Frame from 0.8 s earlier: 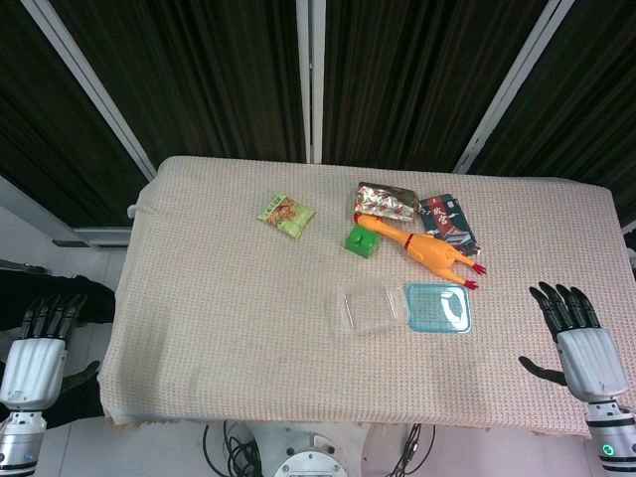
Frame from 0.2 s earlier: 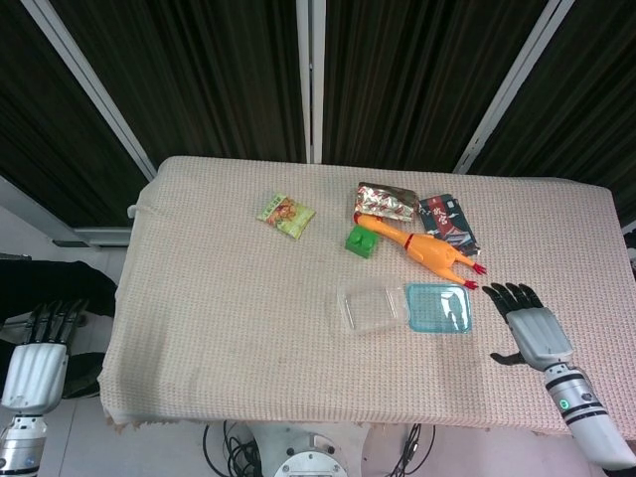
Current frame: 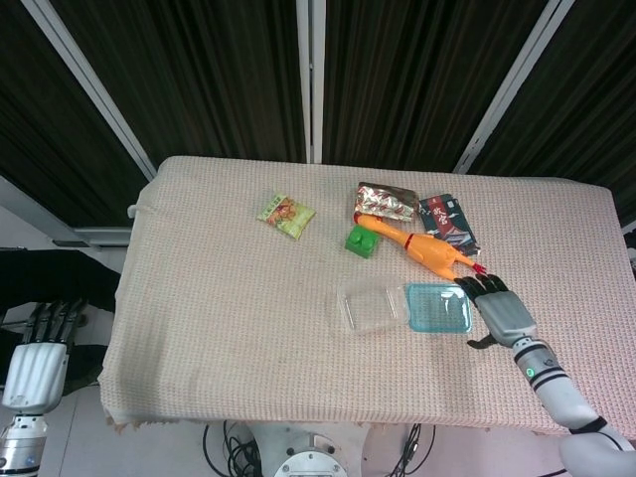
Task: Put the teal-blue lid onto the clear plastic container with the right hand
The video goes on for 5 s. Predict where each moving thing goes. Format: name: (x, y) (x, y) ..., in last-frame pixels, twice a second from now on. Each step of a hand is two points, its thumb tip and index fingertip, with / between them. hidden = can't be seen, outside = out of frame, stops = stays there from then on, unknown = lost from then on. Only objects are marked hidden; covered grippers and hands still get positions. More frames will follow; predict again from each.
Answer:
teal-blue lid: (438, 308) (438, 308) (439, 307) (438, 306) (387, 308) (373, 306) (371, 303) (373, 301) stops
right robot hand: (468, 342)/(455, 279) (443, 337)/(428, 278) (439, 335)/(426, 276) (443, 335)/(424, 272) (398, 334)/(367, 276) (381, 333)/(354, 275) (377, 331)/(353, 272) (379, 329)/(357, 269) (383, 329)/(360, 270) (400, 331)/(376, 271) (409, 331)/(387, 271)

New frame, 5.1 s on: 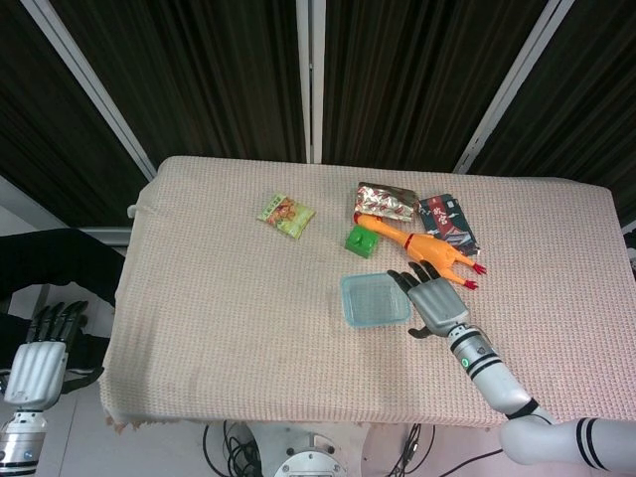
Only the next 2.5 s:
right robot hand: (408, 331)/(388, 271) (405, 331)/(385, 272) (405, 332)/(386, 273) (404, 348)/(379, 289) (410, 366)/(385, 308) (407, 367)/(382, 310)

